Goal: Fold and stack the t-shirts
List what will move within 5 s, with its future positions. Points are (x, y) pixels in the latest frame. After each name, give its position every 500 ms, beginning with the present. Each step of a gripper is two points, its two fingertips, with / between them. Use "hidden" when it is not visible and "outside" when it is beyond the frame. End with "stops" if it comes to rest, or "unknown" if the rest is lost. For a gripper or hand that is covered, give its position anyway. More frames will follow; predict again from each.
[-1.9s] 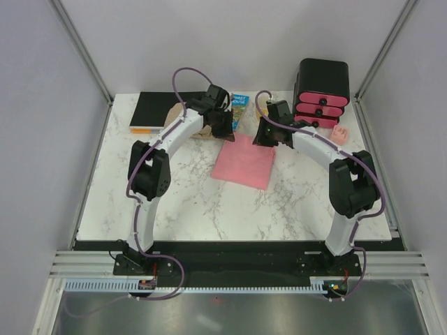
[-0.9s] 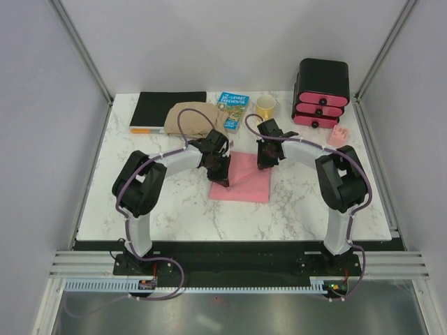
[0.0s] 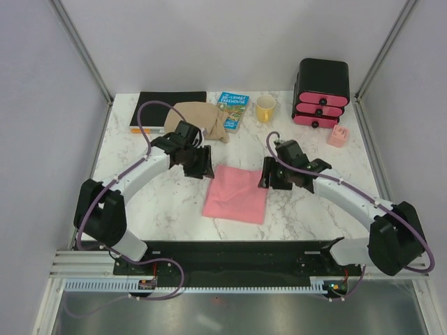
folded pink t-shirt: (237, 194) (237, 194) (236, 194) (232, 192) (243, 187) (258, 185) (262, 185) (260, 185) (250, 183) (235, 180) (221, 178)
robot's left gripper: (204, 177)/(214, 177) (197, 192)/(208, 191) (194, 198)/(204, 198) (194, 198)/(203, 198) (194, 198)/(203, 198) (194, 198)/(203, 198) (191, 193)/(200, 193) (188, 191)/(197, 190) (180, 187)/(191, 186) (174, 173)/(185, 171) (172, 174)/(183, 172)
robot's right gripper: (259, 186)/(272, 187) (260, 203)/(273, 205) (248, 199)/(259, 201) (251, 199)/(251, 199) (264, 189)/(264, 189) (282, 185)/(282, 185) (283, 187)/(283, 187) (281, 187)/(281, 187) (270, 184)/(270, 184) (250, 179)/(250, 179) (241, 177)/(241, 177)

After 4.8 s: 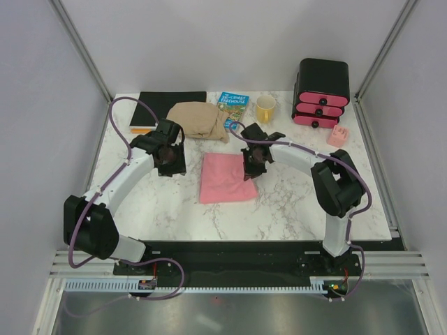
folded pink t-shirt: (226, 179) (211, 177) (219, 180) (249, 173) (272, 169) (289, 171) (306, 175) (319, 177) (326, 168) (336, 166) (340, 165)
robot's left gripper: (172, 174)/(183, 173) (171, 173)/(182, 171) (169, 173)/(180, 171) (170, 176)/(181, 174) (172, 178)/(182, 176) (173, 179)/(183, 177) (175, 180)/(185, 178) (175, 183)/(185, 181) (176, 188)/(185, 186) stops
robot's right gripper: (246, 179)/(246, 179) (231, 178)/(231, 178) (236, 180)/(236, 180) (271, 175)/(271, 175) (291, 174)/(291, 174) (311, 177)/(311, 177) (330, 185)/(330, 185) (343, 185)/(343, 185) (348, 168)/(348, 168) (359, 170)/(359, 170) (362, 168)/(362, 168)

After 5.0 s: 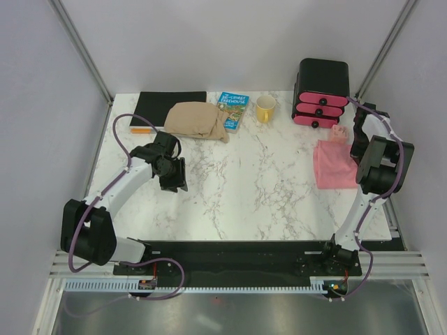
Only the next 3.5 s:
robot's left gripper: (178, 190)/(186, 189) (179, 191)/(187, 190) (180, 192)/(188, 191) (180, 191)/(188, 190) (180, 192)/(188, 190) (178, 191)/(187, 190) (178, 189)/(188, 187) (178, 177)/(187, 175)
robot's right gripper: (362, 168)/(362, 168) (359, 163)/(368, 165) (368, 149)/(378, 151) (343, 155)/(349, 157) (336, 163)/(341, 164) (329, 157)/(337, 158) (314, 144)/(324, 145) (285, 159)/(293, 160)

